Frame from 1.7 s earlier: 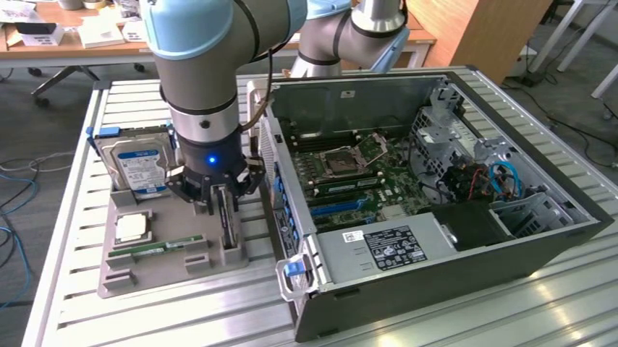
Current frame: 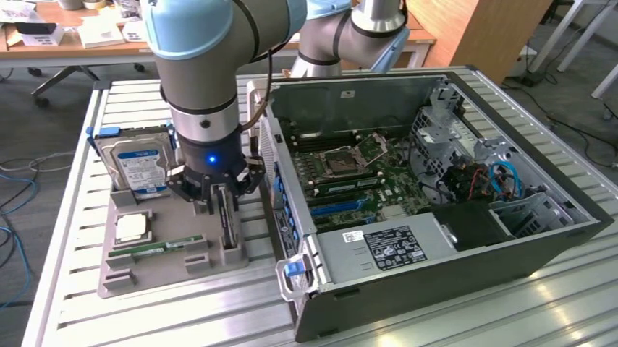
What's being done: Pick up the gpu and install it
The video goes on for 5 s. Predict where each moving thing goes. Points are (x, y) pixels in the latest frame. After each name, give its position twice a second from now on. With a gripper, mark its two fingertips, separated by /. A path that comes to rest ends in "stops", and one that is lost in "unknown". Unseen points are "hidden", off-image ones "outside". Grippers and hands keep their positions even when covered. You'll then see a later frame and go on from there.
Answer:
black graphics card: (226, 214) (226, 214) (226, 214) (226, 214) (225, 214) (225, 214) (225, 214) (225, 213) (224, 210) (223, 205) (221, 199)
gripper: (235, 208)/(213, 211) (235, 208)/(213, 211) (235, 208)/(213, 211) (235, 208)/(213, 211) (229, 209)/(218, 211) (229, 209)/(218, 211) (229, 209)/(218, 211) (229, 208)/(218, 210) (228, 205)/(218, 207) (228, 201)/(217, 202) (227, 196)/(216, 197)

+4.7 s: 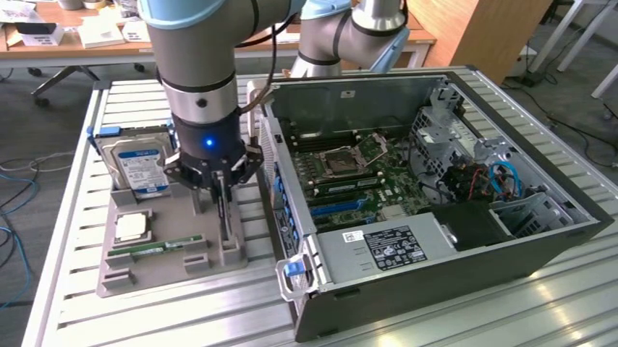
black graphics card: (222, 203) (221, 197) (220, 190) (218, 181) (217, 171) (216, 161) (214, 150) (212, 141) (211, 132) (210, 124) (209, 118)
gripper: (228, 199)/(217, 200) (227, 193)/(216, 195) (226, 186)/(215, 187) (225, 177)/(213, 178) (224, 167)/(212, 169) (223, 158)/(210, 159) (221, 148)/(209, 149) (220, 138)/(207, 139) (219, 130)/(206, 131) (219, 122)/(205, 124) (218, 116)/(204, 117)

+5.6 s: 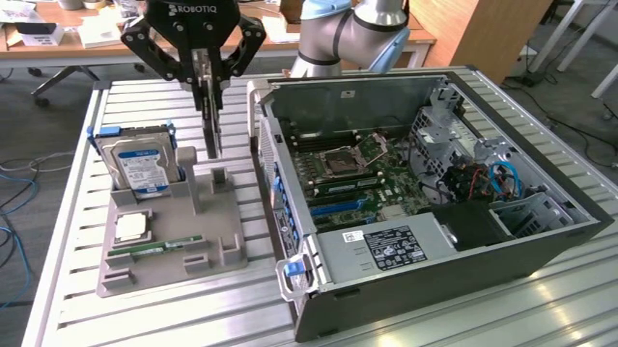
black graphics card: (208, 112) (208, 110) (208, 110) (210, 110) (218, 109) (227, 108) (235, 107) (244, 106) (255, 105) (265, 105) (276, 104)
gripper: (217, 109)/(202, 110) (217, 108)/(202, 109) (217, 108)/(202, 109) (219, 108)/(204, 109) (224, 107)/(210, 108) (233, 107)/(218, 108) (241, 106)/(227, 107) (250, 105)/(236, 106) (260, 104)/(246, 105) (269, 103)/(256, 104) (279, 102)/(265, 103)

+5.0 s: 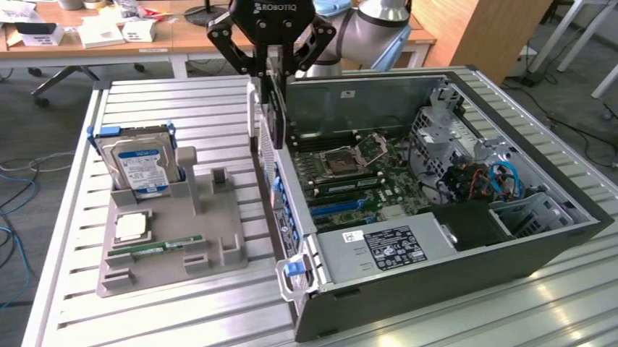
black graphics card: (276, 104) (288, 104) (299, 103) (311, 103) (323, 102) (336, 101) (349, 100) (358, 99) (367, 98) (377, 97) (388, 97)
gripper: (279, 102)/(265, 103) (289, 101)/(276, 102) (300, 100)/(288, 101) (311, 99)/(299, 100) (323, 98)/(311, 99) (334, 97)/(323, 97) (346, 95)/(334, 96) (356, 94)/(345, 95) (366, 93)/(355, 94) (376, 92)/(365, 93) (385, 92)/(374, 92)

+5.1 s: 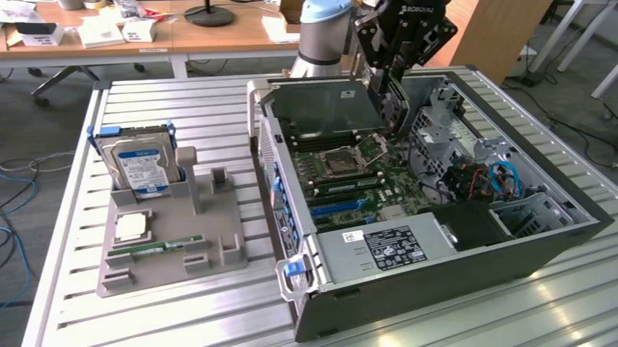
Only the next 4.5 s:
black graphics card: (390, 96) (396, 96) (403, 95) (409, 94) (417, 94) (425, 93) (428, 93) stops
gripper: (387, 91)/(376, 92) (395, 91)/(384, 91) (401, 90)/(391, 91) (408, 89)/(397, 90) (416, 89)/(406, 89) (424, 88)/(414, 89) (428, 88)/(418, 88) stops

